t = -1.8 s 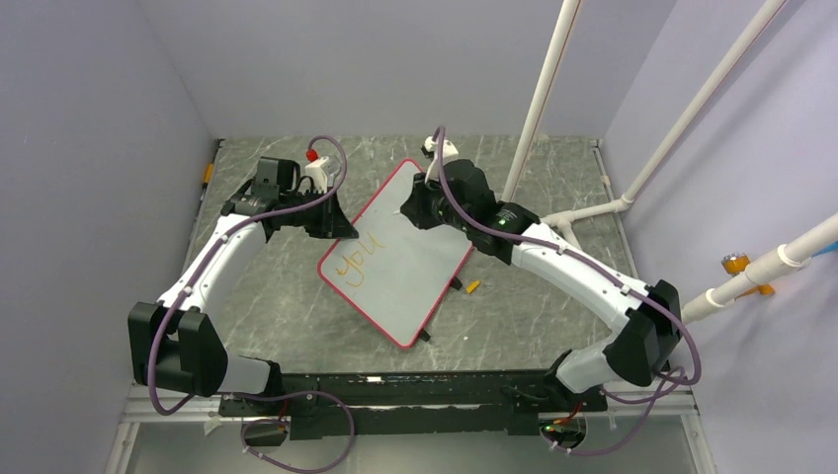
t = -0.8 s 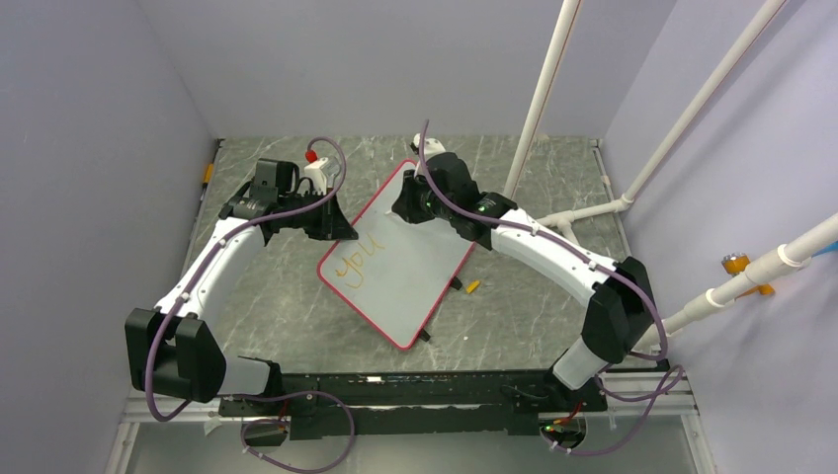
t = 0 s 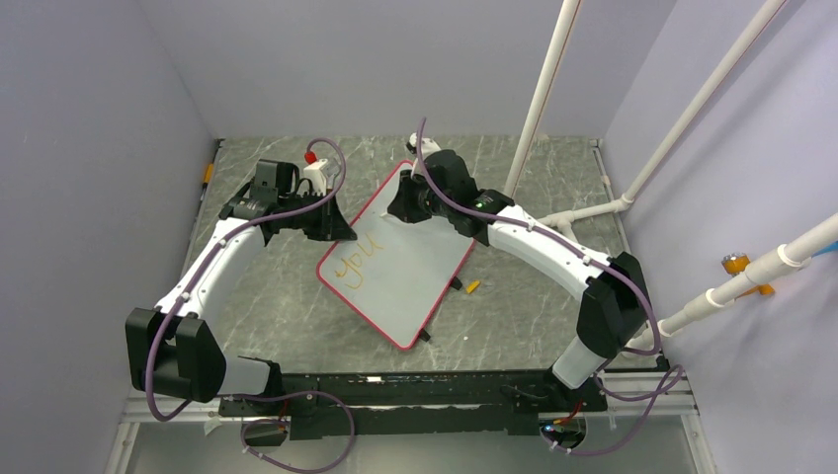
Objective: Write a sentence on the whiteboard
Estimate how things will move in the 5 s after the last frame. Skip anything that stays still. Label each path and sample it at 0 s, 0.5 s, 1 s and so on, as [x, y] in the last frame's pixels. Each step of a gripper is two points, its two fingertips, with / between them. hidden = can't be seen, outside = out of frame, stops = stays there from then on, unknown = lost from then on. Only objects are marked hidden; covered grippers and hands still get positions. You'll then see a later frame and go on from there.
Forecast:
white marker with orange tip: [393, 212] [394, 224] [399, 225] [407, 221] [414, 209] [408, 204] [404, 203] [402, 208] [405, 212] [407, 209] [406, 204]
robot's right gripper: [390, 210]/[392, 209] [391, 222]/[393, 221] [397, 223]/[400, 222] [405, 218]/[408, 217] [412, 205]/[415, 204] [408, 201]/[411, 201] [402, 200]/[405, 200] [398, 204]/[400, 204] [402, 210]/[404, 209] [406, 208]/[409, 207] [403, 201]/[406, 200]

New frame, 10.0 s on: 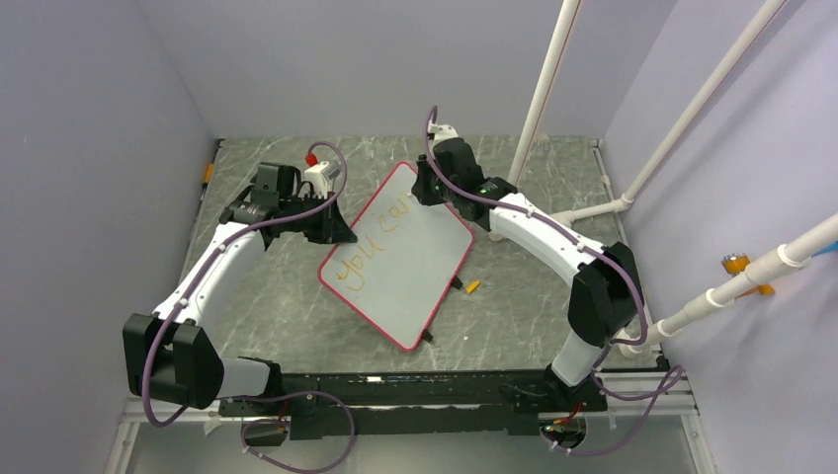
white marker with orange tip: [416, 192] [422, 199] [434, 200] [428, 237] [415, 276] [403, 280] [395, 286] [387, 291] [383, 293] [382, 294] [387, 299]
robot's right gripper: [414, 191]/[417, 191] [420, 197]/[423, 196] [437, 192]/[440, 191] [442, 223]/[445, 222] [413, 274]/[415, 272] [401, 278]/[403, 276] [392, 285]/[394, 283] [384, 291]/[385, 288] [379, 291]/[381, 288] [379, 292]/[381, 290] [385, 296]/[387, 294]

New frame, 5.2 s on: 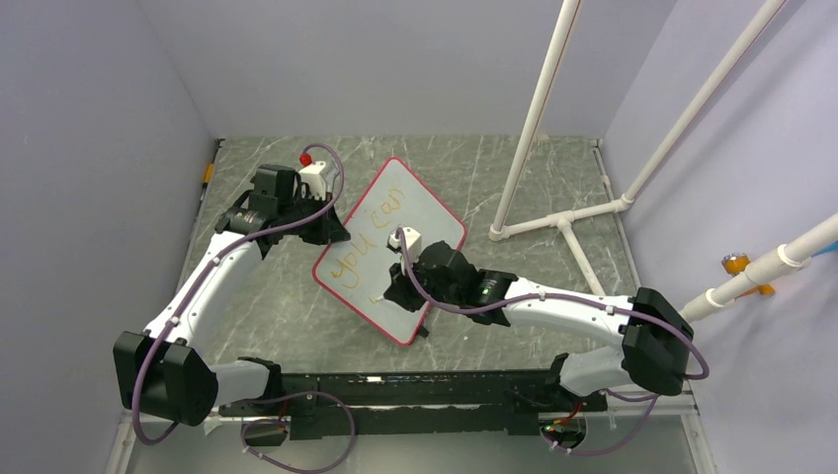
white marker with orange tip: [388, 297] [381, 282] [381, 282] [388, 290] [395, 300] [392, 285] [388, 270] [391, 276] [391, 280] stops
robot's right gripper: [386, 293]/[388, 290] [379, 278]/[381, 276] [378, 278]/[380, 276] [390, 288]/[392, 286] [393, 297]/[395, 295] [380, 298]/[382, 295] [385, 268]/[387, 266] [391, 273]/[393, 271] [388, 276]/[390, 274] [389, 280]/[391, 278] [392, 282]/[394, 280]

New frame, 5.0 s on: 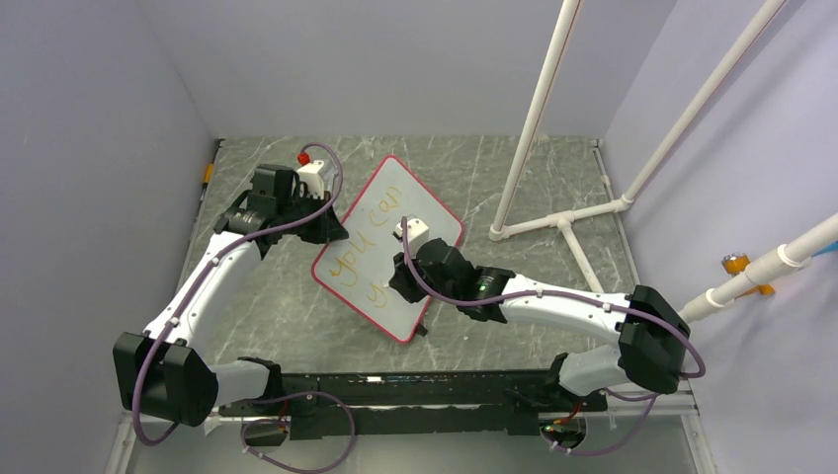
white marker with orange tip: [394, 285] [394, 280] [392, 277] [393, 274] [401, 263] [396, 270] [395, 271] [401, 273] [401, 264] stops
robot's right gripper: [392, 282]/[394, 280] [393, 277]/[396, 276] [390, 274]/[393, 272] [390, 273]/[393, 271] [401, 259]/[403, 257] [392, 267]/[394, 265] [391, 267]/[393, 265] [399, 272]/[402, 271] [397, 258]/[400, 257] [393, 254]/[395, 252] [402, 264]/[404, 263]

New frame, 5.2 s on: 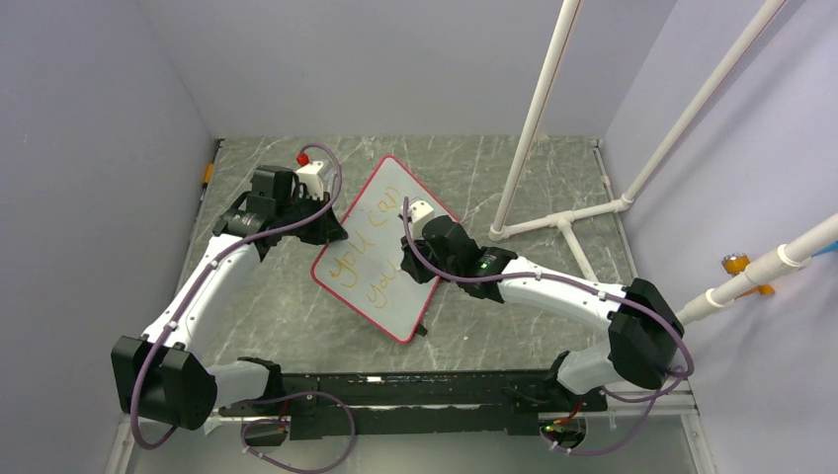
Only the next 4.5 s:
white marker with orange tip: [405, 267] [410, 260] [413, 246] [411, 241] [407, 242] [405, 242] [408, 244] [412, 246] [409, 240] [409, 238]
robot's right gripper: [403, 265]/[405, 263] [410, 258]/[413, 256] [412, 240]/[415, 239] [409, 241]/[411, 239] [404, 239]/[407, 238] [403, 240]/[405, 239] [407, 243]/[409, 242] [411, 245]/[413, 244] [406, 236]/[408, 235] [405, 234]/[407, 233]

